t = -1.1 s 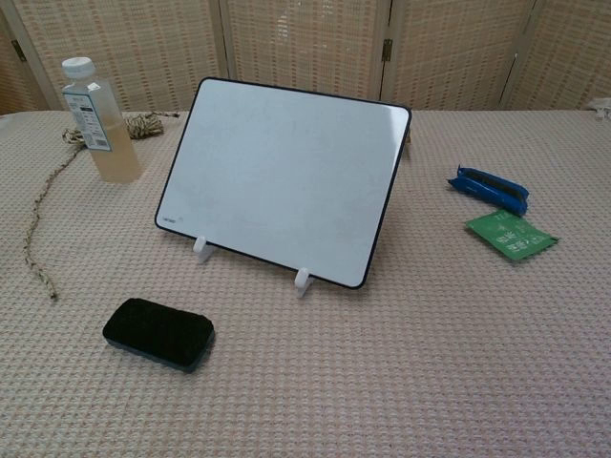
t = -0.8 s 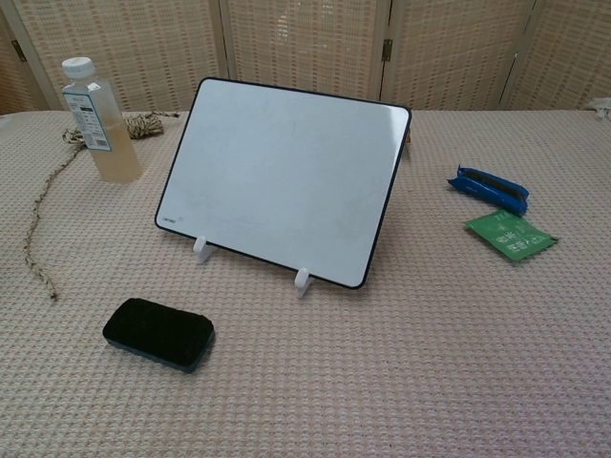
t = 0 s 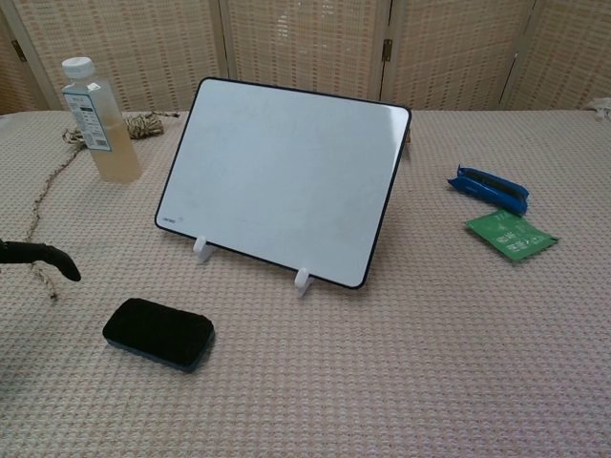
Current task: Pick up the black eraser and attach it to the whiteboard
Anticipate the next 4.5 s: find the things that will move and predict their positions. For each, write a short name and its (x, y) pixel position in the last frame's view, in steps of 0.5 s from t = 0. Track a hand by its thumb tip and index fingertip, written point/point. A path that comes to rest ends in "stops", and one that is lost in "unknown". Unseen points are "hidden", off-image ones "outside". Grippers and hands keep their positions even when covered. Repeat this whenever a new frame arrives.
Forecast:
black eraser: (158, 334) (158, 334) (158, 334) (160, 327) (180, 281) (239, 195) (295, 166) (317, 164) stops
five-fingered robot hand: (0, 361)/(77, 279) (61, 364)/(136, 302) (99, 355)/(172, 293) (132, 347)/(183, 303) (163, 298)/(192, 257) (228, 217)/(244, 170) (285, 188)/(301, 143) (307, 185)/(329, 138) (289, 195)/(319, 118) (110, 219)/(132, 131)

